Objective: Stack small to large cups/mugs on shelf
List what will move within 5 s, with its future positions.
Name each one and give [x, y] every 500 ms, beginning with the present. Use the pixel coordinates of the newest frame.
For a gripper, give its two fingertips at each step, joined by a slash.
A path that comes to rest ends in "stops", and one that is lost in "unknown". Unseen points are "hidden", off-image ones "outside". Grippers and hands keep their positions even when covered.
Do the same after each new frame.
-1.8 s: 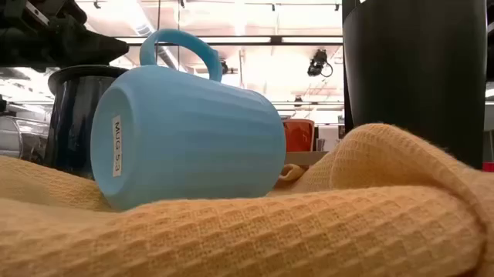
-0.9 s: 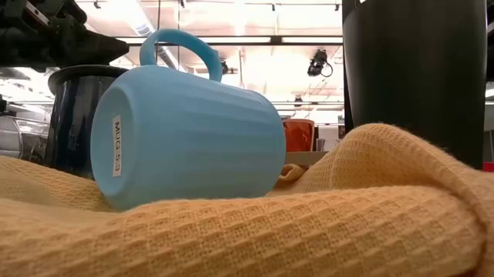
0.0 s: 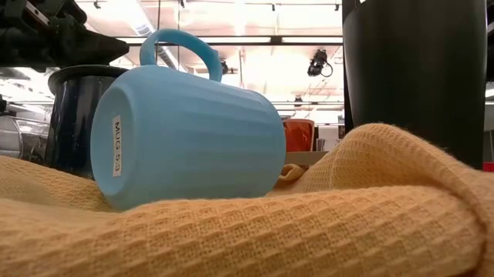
robot's left gripper: [129, 49]/[126, 46] [129, 49]/[126, 46] [128, 49]/[127, 47] [128, 49]/[126, 46] [125, 0]/outside outside outside outside [282, 37]/[290, 31] [248, 66]/[255, 64] [247, 81]/[253, 78]
robot's right gripper: [392, 56]/[390, 58] [392, 56]/[390, 58] [392, 56]/[390, 58] [392, 56]/[390, 58] [392, 56]/[390, 58] [392, 56]/[390, 58] [392, 56]/[390, 58] [391, 53]/[390, 55] [394, 51]/[392, 54] [396, 35]/[393, 38] outside

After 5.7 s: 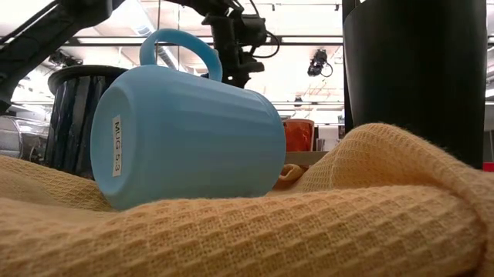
robot's left gripper: [233, 108]/[238, 107] [239, 107]/[245, 106] [240, 132]/[251, 132] [236, 136]/[250, 138] [234, 143]/[246, 148] [232, 142]/[243, 148] [227, 145]/[237, 153] [230, 152]/[236, 158] [232, 151]/[233, 153] [244, 134]/[244, 135] [235, 113]/[235, 113]

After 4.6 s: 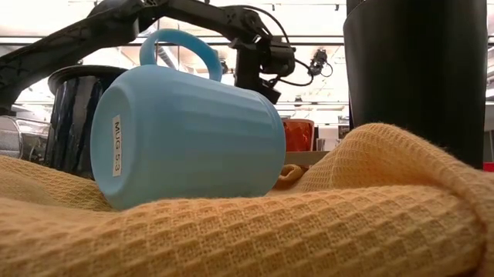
purple translucent tumbler: hidden hidden [246, 55] [253, 47] [261, 39] [270, 28] [267, 14] [231, 23] [201, 52] [182, 86] [195, 95]
robot's left gripper: [240, 131]/[241, 132] [234, 105]/[234, 105] [239, 39]/[240, 38] [233, 29]/[234, 28] [255, 15]/[256, 14] outside outside outside [165, 26]/[167, 26] [166, 64]/[168, 64] [168, 74]/[170, 73]

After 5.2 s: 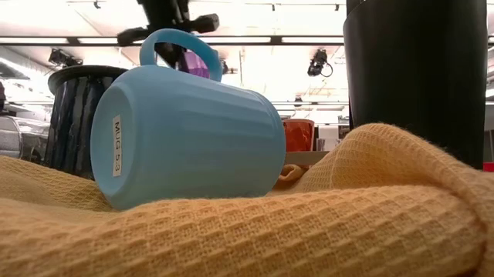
purple translucent tumbler: [200, 99] [211, 106] [214, 110] [215, 112] hidden hidden hidden hidden hidden hidden hidden
robot's left gripper: [184, 75]/[186, 75] [197, 81]/[199, 81] [201, 88]/[202, 88] [200, 89]/[202, 89] [196, 90]/[198, 90] [191, 91]/[194, 91] [188, 91]/[198, 90] [187, 91]/[202, 90] [184, 91]/[205, 90] [186, 90]/[209, 87] [186, 87]/[208, 84]

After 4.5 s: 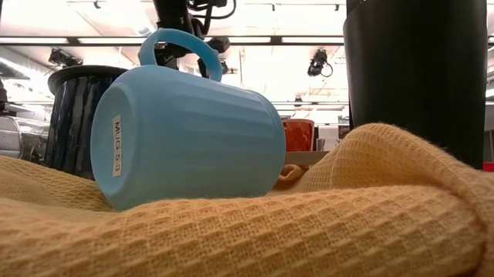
small pink cup: [297, 137] [297, 137] [297, 137] [297, 137] [297, 137] [297, 137] [297, 137] [297, 137] [294, 136] [291, 136] [289, 126]
robot's left gripper: [186, 90]/[209, 87] [186, 87]/[208, 84] [235, 24]/[251, 4] outside outside outside outside outside outside outside outside
robot's right gripper: outside outside outside outside outside [312, 51]/[312, 52] [302, 105]/[305, 110] [296, 122]/[300, 125] [296, 123]/[298, 124] [296, 123]/[296, 123] [297, 116]/[297, 116]

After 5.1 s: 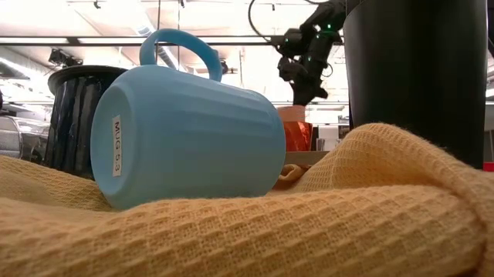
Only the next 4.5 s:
small pink cup: [289, 124] [274, 106] [258, 88] [248, 82] [248, 94] [243, 103] [238, 105] stops
robot's right gripper: [295, 109]/[295, 109] [276, 66]/[276, 66] [258, 58]/[258, 58] [253, 79]/[253, 79] [256, 91]/[256, 91] [253, 89]/[255, 91] [251, 86]/[254, 90] [249, 84]/[252, 87] [250, 81]/[254, 87] [293, 63]/[295, 66]

